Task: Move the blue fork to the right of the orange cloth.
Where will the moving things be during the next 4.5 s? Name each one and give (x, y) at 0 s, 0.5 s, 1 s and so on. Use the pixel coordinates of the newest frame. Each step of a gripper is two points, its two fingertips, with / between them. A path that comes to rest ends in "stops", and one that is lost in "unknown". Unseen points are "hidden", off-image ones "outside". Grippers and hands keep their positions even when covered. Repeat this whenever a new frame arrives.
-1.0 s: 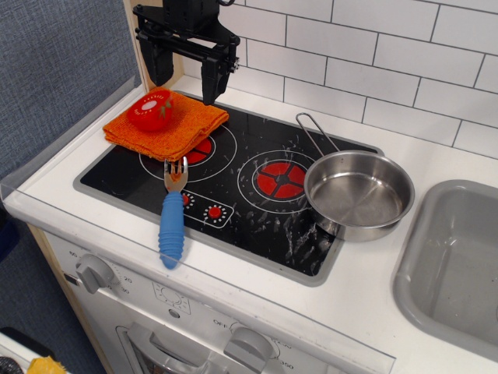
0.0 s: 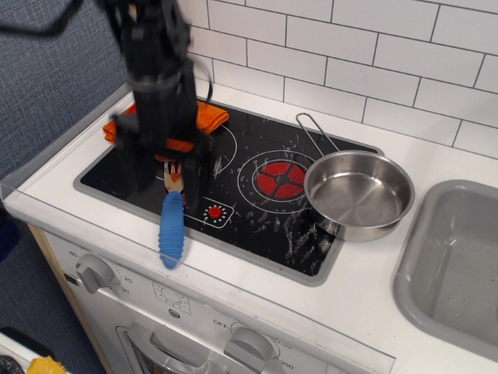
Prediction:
blue-handled fork: (173, 214) (173, 214) (174, 214) (179, 202) (191, 141) (238, 139) (261, 143) (265, 146) stops
black robot gripper: (132, 185)/(195, 201) (136, 222)/(188, 242) (150, 228)/(191, 245) (152, 220)/(183, 232) (163, 161)/(192, 171) (212, 153)/(240, 162) (236, 152)/(260, 163) (231, 140)/(277, 156) (205, 117)/(253, 132) (205, 117)/(253, 132)

